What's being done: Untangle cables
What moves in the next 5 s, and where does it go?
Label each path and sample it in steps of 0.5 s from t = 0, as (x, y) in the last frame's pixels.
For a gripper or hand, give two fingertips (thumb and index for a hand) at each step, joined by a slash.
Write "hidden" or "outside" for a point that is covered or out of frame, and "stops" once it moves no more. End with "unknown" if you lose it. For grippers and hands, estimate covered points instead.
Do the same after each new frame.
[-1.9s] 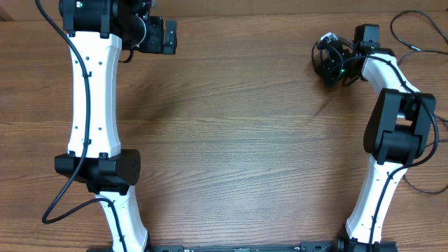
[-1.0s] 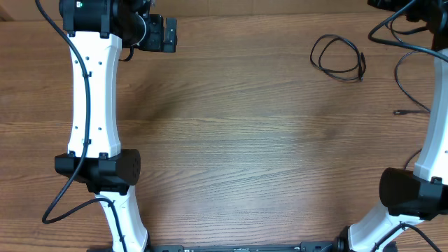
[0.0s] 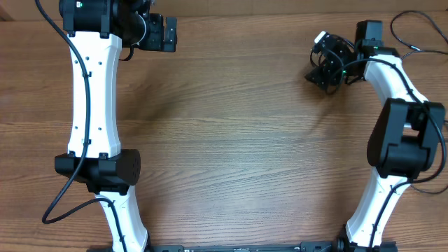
short coiled black cable: (339, 58) (335, 63) (338, 80) (294, 4) (350, 28) (370, 106) stops
robot's right gripper: (308, 76)/(324, 57) (310, 77)/(313, 73) (315, 72)/(315, 72) outside outside outside outside outside (327, 6)/outside outside (305, 92)/(344, 63)

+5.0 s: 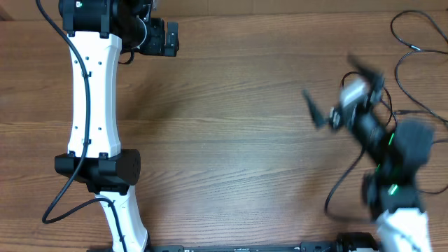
robot's left gripper: (140, 45)/(178, 46) (140, 45)/(178, 46) (140, 46)/(178, 46) (140, 45)/(178, 46) (140, 48)/(178, 49) (144, 9)/(189, 17) outside (154, 44)/(200, 65) (137, 125)/(178, 138) (137, 140)/(174, 152) (118, 147)/(157, 148)
robot's right gripper: (305, 92)/(344, 63) (311, 137)/(352, 122) (317, 142)/(354, 138) (314, 147)/(349, 144) stops

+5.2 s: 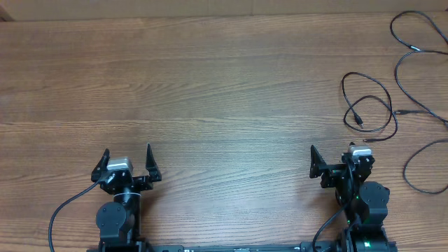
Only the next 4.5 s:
black cable with wide loop: (427, 151) (427, 151) (427, 151) (427, 151) (427, 151) (427, 151) (427, 151) (427, 151) (428, 143) (430, 132)
human hand: outside outside outside outside outside outside outside outside (406, 171)/(414, 152) (402, 125)/(407, 113)
robot's right gripper: (314, 147)/(349, 144) (314, 147)/(349, 144) (319, 143)/(356, 138) stops

